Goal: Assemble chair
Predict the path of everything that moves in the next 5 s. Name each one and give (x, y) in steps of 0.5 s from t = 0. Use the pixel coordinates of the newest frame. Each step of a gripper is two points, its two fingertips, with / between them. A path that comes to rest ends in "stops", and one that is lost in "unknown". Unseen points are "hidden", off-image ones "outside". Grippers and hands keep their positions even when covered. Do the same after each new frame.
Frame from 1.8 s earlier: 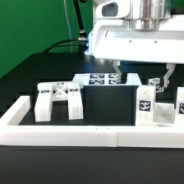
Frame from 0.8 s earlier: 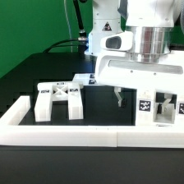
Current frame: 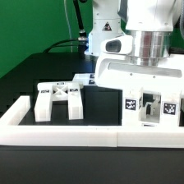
white chair seat with legs: (150, 110) (151, 89) (149, 88) (146, 87) (141, 86) (131, 85) (130, 85) (129, 83) stops
gripper: (135, 111)/(147, 112) (133, 93)/(145, 94) (131, 85)/(144, 86) (132, 76)/(144, 77) (124, 73)/(136, 75) (118, 70)/(130, 72) (113, 62)/(126, 64) (106, 62)/(133, 66) (103, 62)/(131, 67) (99, 61)/(127, 65) (101, 64)/(131, 67)

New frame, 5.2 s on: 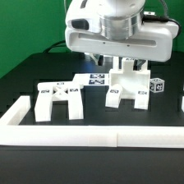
gripper: (103, 65)/(133, 68) (100, 68)/(131, 69) (87, 74)/(118, 72) (81, 78)/(111, 75) (64, 83)/(93, 81) (61, 87)/(90, 84) (56, 90)/(85, 88) (60, 97)/(90, 95) (61, 101)/(89, 99) (61, 107)/(89, 105) (60, 108)/(89, 106)

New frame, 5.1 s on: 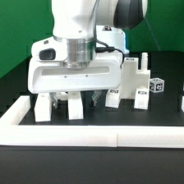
white chair back frame: (59, 100) (61, 100) (61, 100) (61, 82) (63, 72) (66, 64) (72, 57) (81, 52) (89, 46) (121, 43) (118, 44)
gripper: (60, 108)/(88, 106) (68, 107)/(83, 106) (69, 107)/(82, 106) (69, 92)/(81, 91) (75, 76)/(88, 75) (74, 76)/(87, 75) (80, 63)/(93, 62) (83, 60)/(96, 60) (91, 54)/(103, 53) (124, 47)/(137, 46) (124, 48)/(138, 48)

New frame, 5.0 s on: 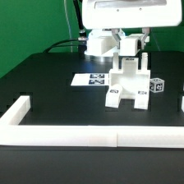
white chair back frame: (118, 44) (128, 47) (129, 47) (130, 47) (130, 48) (129, 47) (131, 46) (133, 45) stops
gripper: (124, 48)/(138, 48) (135, 51)/(148, 51) (137, 52)/(150, 52) (139, 52)/(152, 51) (139, 53)/(152, 53) (137, 53)/(151, 53) (141, 51)/(154, 50) stops

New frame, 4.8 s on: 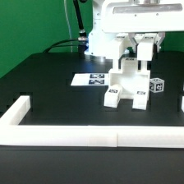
white chair seat with legs: (128, 83) (128, 83) (128, 83) (128, 83) (128, 83) (128, 84) (127, 84) (126, 84) (125, 83) (124, 84) (124, 85)
white chair back frame: (132, 46) (135, 46) (131, 46) (131, 46) (130, 47) (130, 47) (129, 48) (127, 52) (126, 59) (125, 65) (125, 66)
gripper: (140, 52)/(153, 51) (143, 51)/(155, 51) (140, 52)/(152, 51) (139, 52)/(152, 51) (138, 52)/(151, 52) (138, 52)/(151, 52) (138, 52)/(151, 52) (135, 58)/(148, 58) (135, 64)/(148, 64) (133, 71)/(146, 72) (133, 72)/(146, 72)

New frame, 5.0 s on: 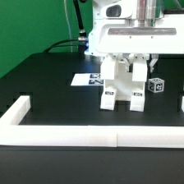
gripper: (133, 72)/(146, 72) (127, 72)/(153, 72) (126, 72)/(154, 72) (128, 63)/(157, 63) (142, 47)/(171, 46) (163, 52)/outside (167, 55)/outside (177, 60)/outside (182, 71)/outside (182, 79)/outside (179, 85)/outside

